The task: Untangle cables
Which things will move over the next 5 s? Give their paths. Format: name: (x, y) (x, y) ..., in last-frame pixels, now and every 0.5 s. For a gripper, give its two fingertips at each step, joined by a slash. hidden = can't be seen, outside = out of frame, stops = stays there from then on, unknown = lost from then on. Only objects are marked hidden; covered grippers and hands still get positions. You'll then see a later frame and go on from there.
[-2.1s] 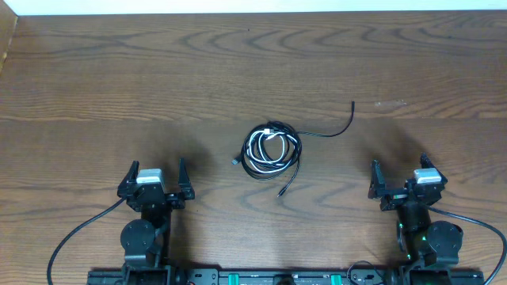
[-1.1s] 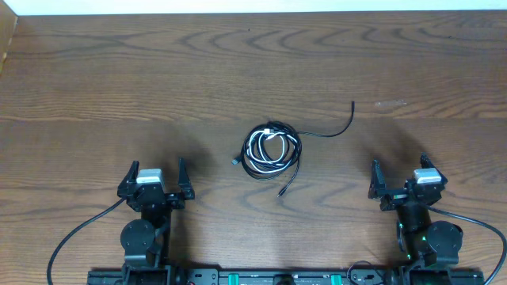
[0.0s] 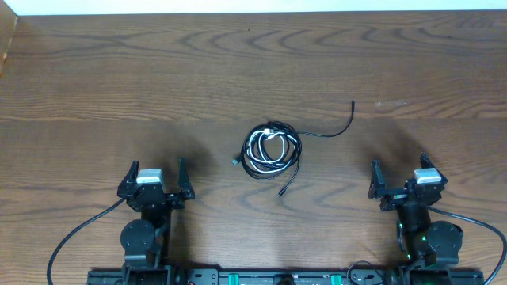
robot's left gripper: (139, 162)/(181, 160) (139, 162)/(181, 160) (149, 159)/(190, 161) (168, 161)/(206, 168) (165, 166)/(204, 170) (170, 160)/(208, 159) (200, 151)/(238, 162) (224, 133)/(257, 149) (233, 130)/(264, 145) (238, 122)/(267, 142) (241, 124)/(270, 143)

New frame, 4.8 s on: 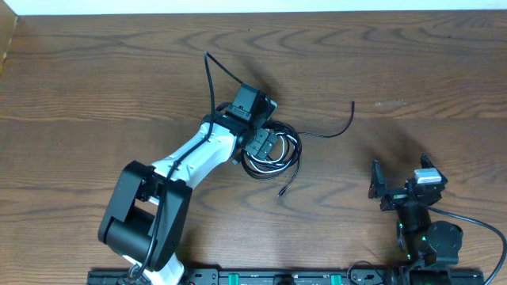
black cable: (277, 149) (275, 149) (267, 122) (286, 131) (302, 143) (314, 154) (322, 161) (329, 169) (337, 173) (338, 159) (336, 155)
white cable: (269, 151) (268, 152) (263, 129) (279, 137) (293, 148) (306, 158) (315, 163) (324, 168) (331, 170) (325, 159) (327, 157)
robot's left gripper: (238, 124)/(267, 143) (247, 132)/(265, 144) (250, 112)/(252, 112) (268, 122)/(270, 123) (281, 132)/(282, 132) (295, 138)/(296, 139) (308, 143)/(309, 144) (329, 156)/(330, 157) (326, 151)/(327, 152) (275, 107)/(282, 111) (269, 111)/(288, 119)
robot's right gripper: (374, 160)/(419, 156) (374, 160)/(419, 156) (374, 160)/(419, 156) (362, 163)/(403, 152) (342, 188)/(366, 161) (341, 196)/(355, 169) (356, 171)/(362, 166) (353, 172)/(354, 170) (355, 170)/(355, 170) (358, 169)/(358, 169) (353, 166)/(353, 166)

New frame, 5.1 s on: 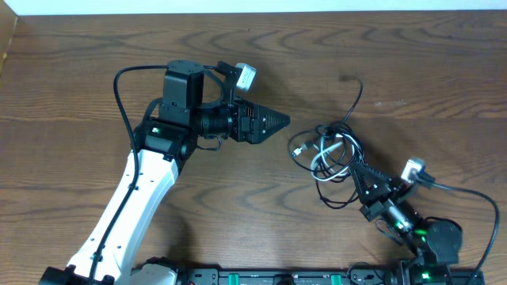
black cable: (336, 154) (326, 161) (315, 178) (313, 185) (313, 187) (312, 190) (311, 193) (311, 194) (311, 196) (312, 190) (314, 184)
white cable: (328, 157) (318, 170) (309, 181) (307, 186) (307, 188) (307, 190) (307, 192) (307, 193) (307, 195) (309, 193) (310, 192)
robot's left gripper: (269, 112)/(288, 120) (295, 126)/(311, 149) (288, 137)/(303, 160) (282, 146)/(297, 170) (288, 154)/(301, 180) (294, 162)/(295, 164) (293, 160)/(296, 165) (300, 164)/(303, 171) (297, 158)/(305, 177) (294, 159)/(301, 175) (298, 167)/(299, 168)
robot's right gripper: (351, 164)/(351, 164) (345, 172)/(345, 172) (339, 179)/(339, 179) (338, 181)/(338, 181) (336, 183)/(336, 183) (335, 185)/(335, 185) (334, 186)/(334, 186) (333, 188)/(333, 188) stops

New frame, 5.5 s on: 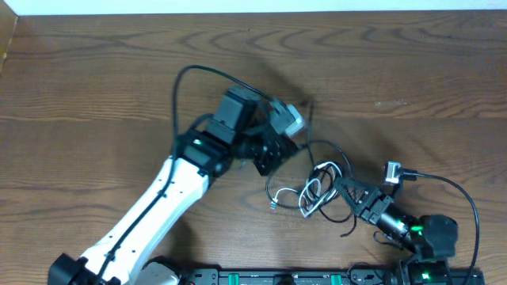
black cable: (315, 178) (302, 152) (272, 141) (260, 137) (258, 137) (256, 137) (255, 138) (269, 144) (294, 157) (303, 167) (303, 167)
white cable: (311, 190) (305, 177) (270, 156) (258, 148) (258, 147) (257, 147) (259, 148) (286, 152) (319, 153) (324, 161) (322, 170)
robot's left gripper: (296, 149)/(297, 150) (252, 109)/(253, 109) (227, 101)/(228, 101) (230, 110)/(231, 109) (221, 108)/(222, 107) (219, 108)/(220, 107) (219, 111)/(220, 110) (219, 112)/(220, 111) (206, 132)/(232, 108) (217, 134)/(248, 117) (216, 134)/(247, 117)
robot's right gripper: (336, 181)/(336, 181) (352, 173)/(353, 174) (365, 161)/(370, 163) (318, 159)/(332, 163) (274, 165)/(290, 165) (250, 157)/(264, 158) (258, 159)/(258, 159) (313, 143)/(313, 143) (352, 151)/(352, 151) (332, 163)/(335, 163) (335, 169)/(354, 171)

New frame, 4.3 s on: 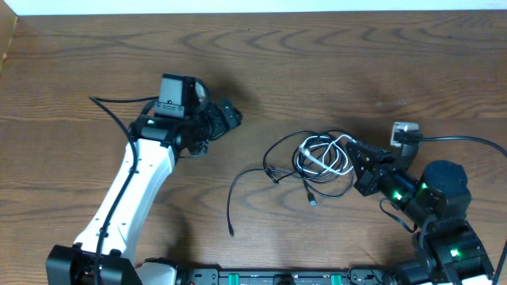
black cable: (303, 167) (303, 167) (303, 167) (303, 167) (302, 164) (300, 159) (299, 162) (292, 171) (286, 174) (264, 161) (249, 152)
white cable: (325, 155) (322, 170) (321, 170) (321, 170) (318, 166) (314, 160) (307, 168) (299, 177) (293, 182) (270, 162) (256, 145)
robot's left gripper: (211, 134)/(240, 115) (216, 134)/(247, 117) (216, 134)/(247, 117) (216, 134)/(247, 117) (216, 134)/(247, 117) (216, 134)/(247, 117) (237, 121)/(267, 120) (260, 137)/(287, 151) (274, 147)/(297, 164) (272, 152)/(274, 153) (230, 123)/(233, 123)
robot's right gripper: (347, 144)/(347, 144) (319, 179)/(336, 177) (347, 168)/(363, 173) (345, 172)/(356, 176) (340, 168)/(345, 170) (337, 160)/(337, 160) (330, 166)/(330, 166) (320, 174)/(320, 174) (313, 176)/(313, 176) (327, 168)/(327, 168) (379, 170)/(382, 171)

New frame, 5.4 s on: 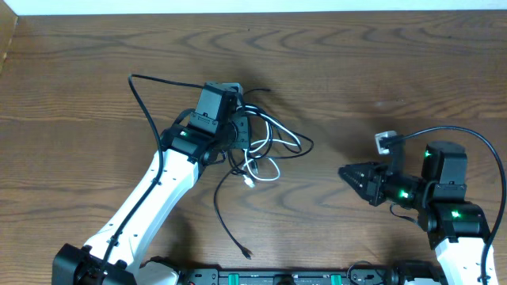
black cable: (258, 154) (273, 158) (283, 167) (285, 171) (288, 171) (290, 171) (288, 163) (293, 160) (295, 163) (290, 167) (286, 173)
white cable: (265, 145) (277, 151) (291, 162) (297, 169) (304, 173) (311, 175) (312, 172) (313, 165) (310, 165) (305, 169) (302, 176)
robot's left gripper: (243, 127)/(245, 127) (258, 134)/(260, 134) (277, 147)/(279, 147) (282, 156)/(284, 156) (291, 153)/(293, 154) (308, 151)/(310, 152) (303, 146)/(304, 147) (282, 131)/(289, 132) (277, 139)/(290, 142) (283, 143)/(296, 151) (279, 132)/(294, 140)
robot's right gripper: (338, 171)/(343, 169) (331, 170)/(333, 165) (317, 171)/(320, 164) (321, 154)/(325, 147) (320, 145)/(327, 141) (322, 149)/(322, 149) (328, 152)/(328, 152) (344, 150)/(344, 150) (329, 148)/(329, 148) (318, 155)/(318, 155) (317, 164)/(317, 164)

